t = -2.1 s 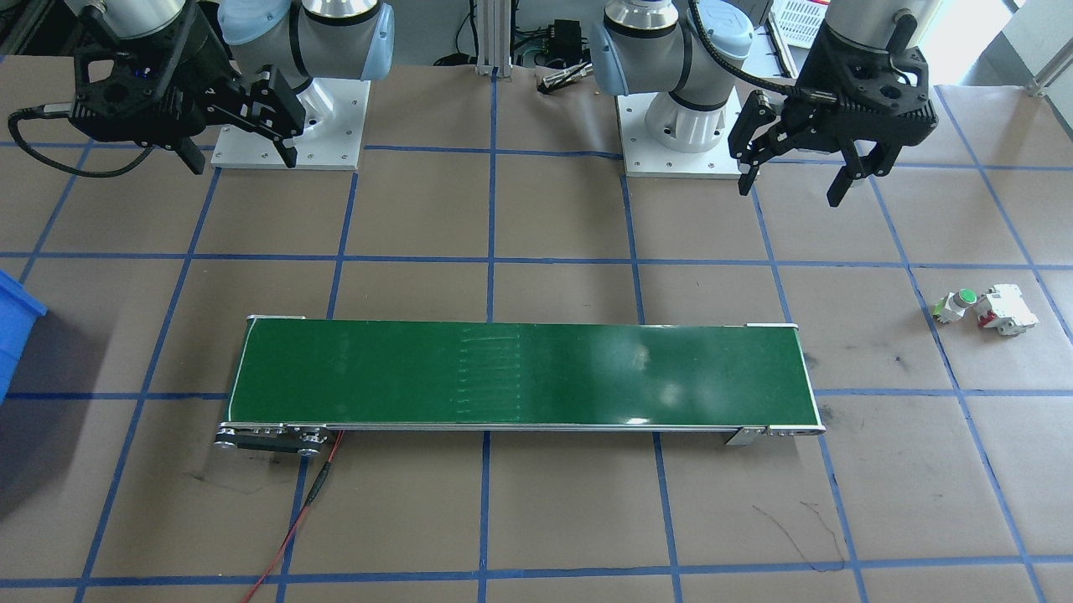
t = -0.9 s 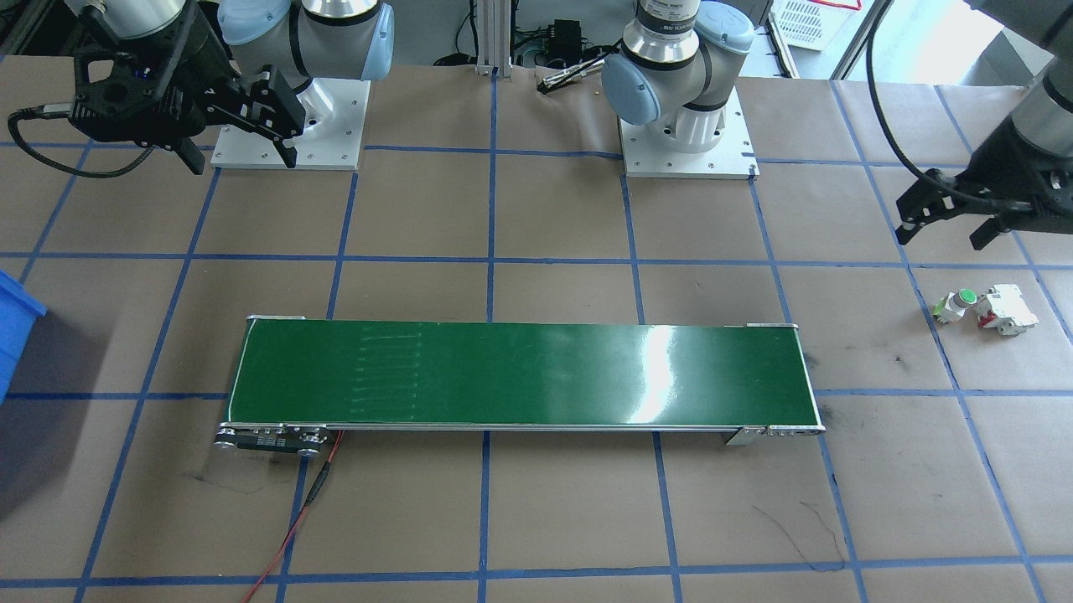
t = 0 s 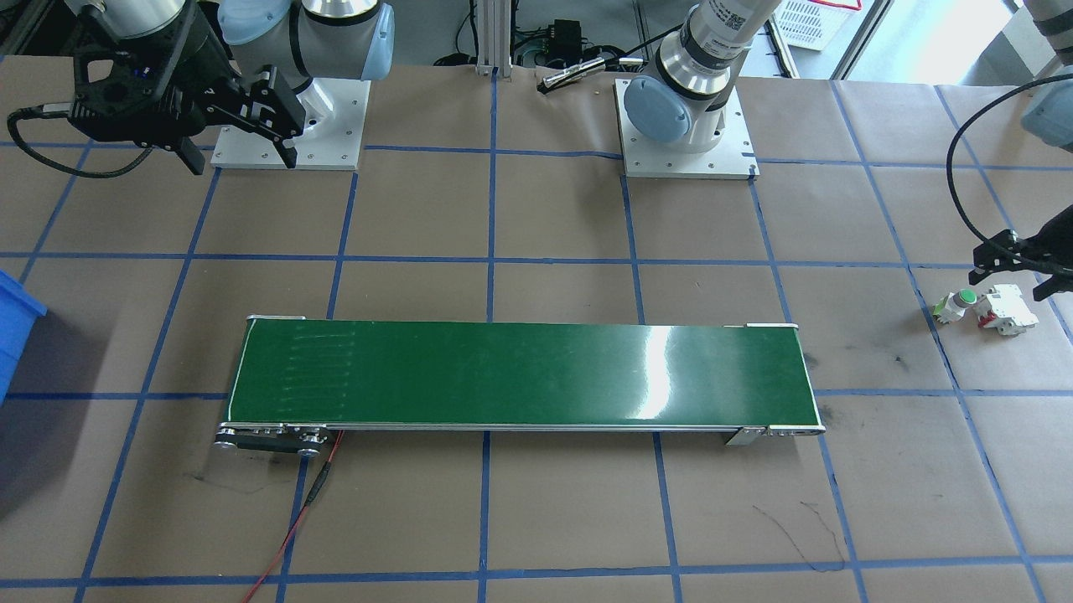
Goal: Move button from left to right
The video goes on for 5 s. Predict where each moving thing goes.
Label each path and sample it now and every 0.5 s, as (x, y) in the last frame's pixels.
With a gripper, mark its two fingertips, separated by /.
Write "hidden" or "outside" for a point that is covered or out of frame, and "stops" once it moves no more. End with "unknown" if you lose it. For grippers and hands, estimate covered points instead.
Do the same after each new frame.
green push button with white body: (954, 307) (954, 307) (954, 307) (954, 307) (952, 306) (950, 305) (964, 293) (966, 286) (929, 298) (873, 316) (822, 341)
robot's left gripper: (1037, 295)/(978, 282) (1013, 310)/(959, 285) (993, 316)/(943, 290) (980, 320)/(932, 293) (965, 315)/(926, 292) (941, 305)/(941, 305) (951, 305)/(951, 305) (969, 282)/(969, 282) (935, 293)/(935, 293) (859, 321)/(859, 321) (816, 339)/(816, 339)

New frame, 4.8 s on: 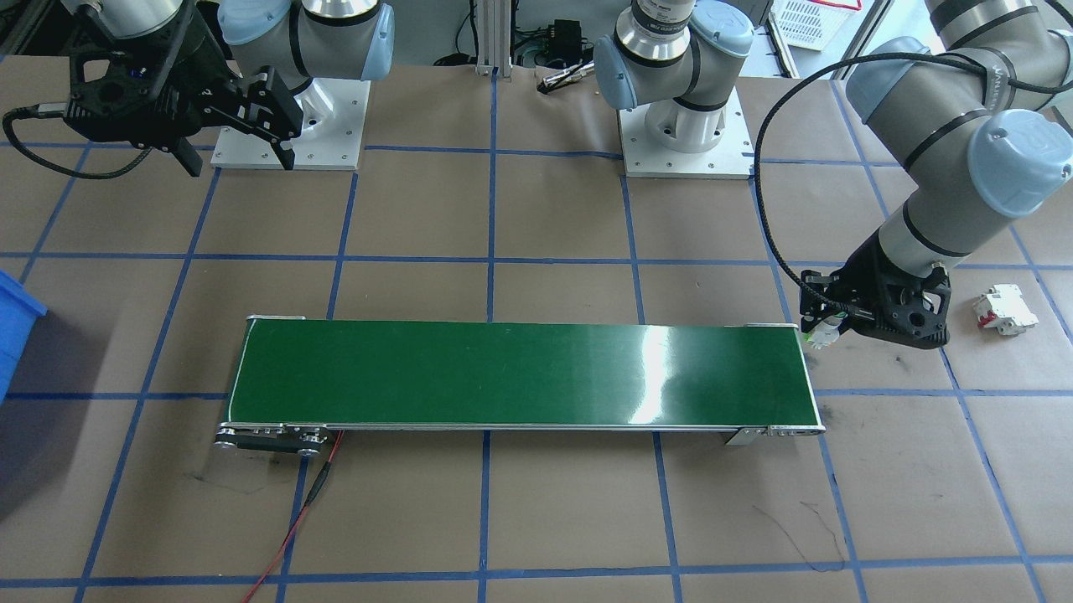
green push button with white body: (825, 332) (815, 361) (807, 375) (803, 375) (788, 375) (746, 374) (705, 374) (664, 373) (621, 373) (579, 373) (537, 372)
robot's left gripper: (820, 331)/(820, 331) (811, 368)/(811, 368) (802, 377)/(802, 377) (803, 378)/(795, 376) (830, 377)/(768, 364) (777, 356)/(713, 345) (759, 262)/(690, 254) (791, 234)/(717, 229) stops
robot's right gripper: (288, 164)/(201, 170) (288, 164)/(201, 170) (288, 164)/(201, 170) (287, 166)/(199, 172) (286, 166)/(199, 172) (286, 166)/(199, 172) (284, 189)/(196, 195) (324, 294)/(241, 305) (363, 346)/(292, 363) (377, 346)/(309, 363) (404, 346)/(340, 360)

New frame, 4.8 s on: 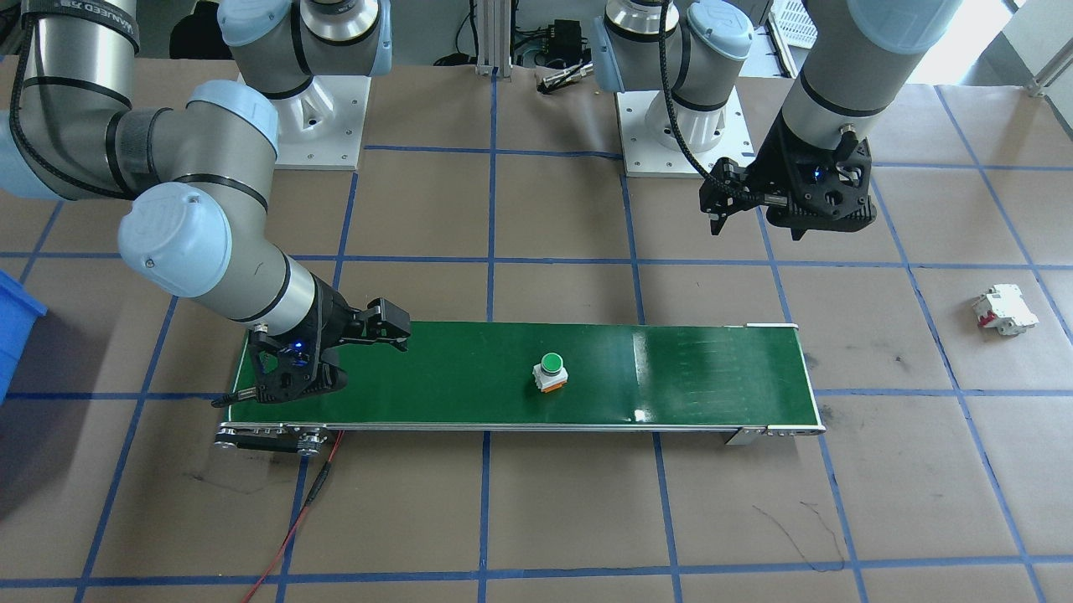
green push button with white body: (550, 372) (508, 372) (470, 371) (434, 370) (397, 370) (357, 370) (316, 375) hidden hidden hidden hidden
robot's left gripper: (792, 233)/(718, 228) (792, 234)/(718, 229) (794, 235)/(719, 230) (795, 235)/(720, 230) (796, 236)/(721, 231) (805, 238)/(727, 234) (809, 233)/(730, 228) (811, 230)/(733, 226) (811, 233)/(733, 229) (822, 198)/(740, 194) (821, 194)/(738, 191)
robot's right gripper: (402, 345)/(337, 360) (406, 346)/(342, 361) (421, 353)/(357, 366) (423, 352)/(361, 365) (412, 352)/(349, 366) (366, 362)/(346, 366) (317, 371)/(317, 371) (197, 368)/(197, 368) outside outside outside

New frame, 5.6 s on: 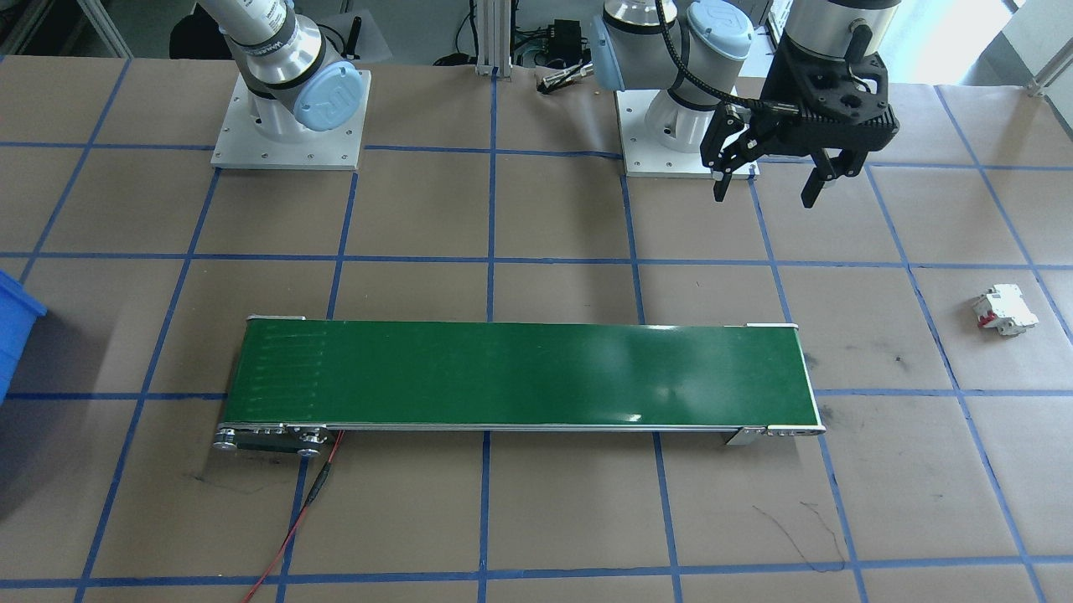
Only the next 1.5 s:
robot's right gripper: outside outside (157, 202)/(50, 216) (311, 165)/(216, 169)

